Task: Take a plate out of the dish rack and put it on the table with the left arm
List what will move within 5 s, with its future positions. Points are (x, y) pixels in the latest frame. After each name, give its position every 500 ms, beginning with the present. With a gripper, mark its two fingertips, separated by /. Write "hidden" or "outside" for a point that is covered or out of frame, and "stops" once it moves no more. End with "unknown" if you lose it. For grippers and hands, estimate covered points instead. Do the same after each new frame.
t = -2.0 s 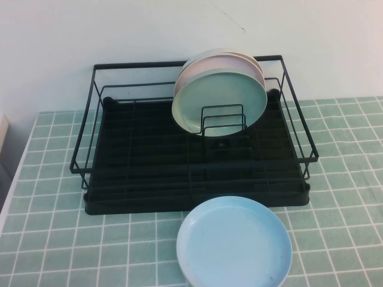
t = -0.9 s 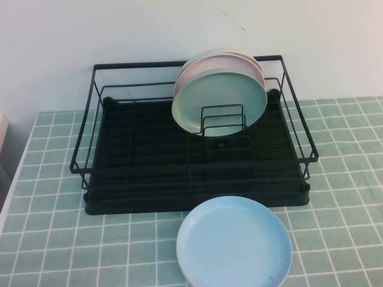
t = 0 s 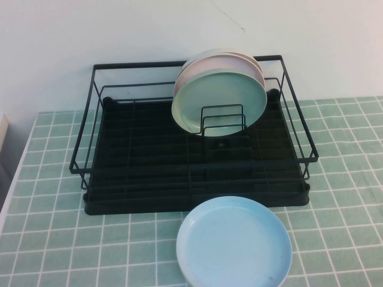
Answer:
robot's left gripper: outside outside outside (127, 96)/(128, 96) (164, 81)/(182, 95) (192, 94)/(207, 106) (206, 81)/(217, 90) (212, 77)/(221, 91) (194, 65)/(204, 83) (204, 61)/(214, 79) (203, 64)/(214, 81)

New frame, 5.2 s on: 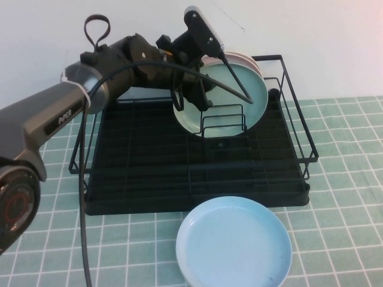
pale green plate: (220, 100) (231, 71) (242, 41) (223, 116) (204, 191) (205, 228) (217, 238) (222, 242) (223, 243) (233, 237) (235, 243)
robot's left gripper: (204, 69)/(215, 85) (210, 76)/(214, 81) (211, 25)/(215, 30) (179, 99)/(184, 100) (164, 228)/(169, 227) (171, 242)/(176, 239) (182, 251)/(187, 248) (192, 237)/(202, 230) (183, 257)/(201, 249) (189, 233)/(209, 229) (143, 250)/(165, 251)

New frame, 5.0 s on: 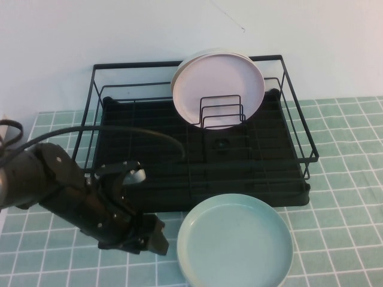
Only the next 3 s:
robot's left gripper: (143, 250)/(165, 251) (143, 197)/(143, 197) (73, 178)/(73, 179) (67, 207)/(67, 207) (26, 187)/(26, 187) outside outside

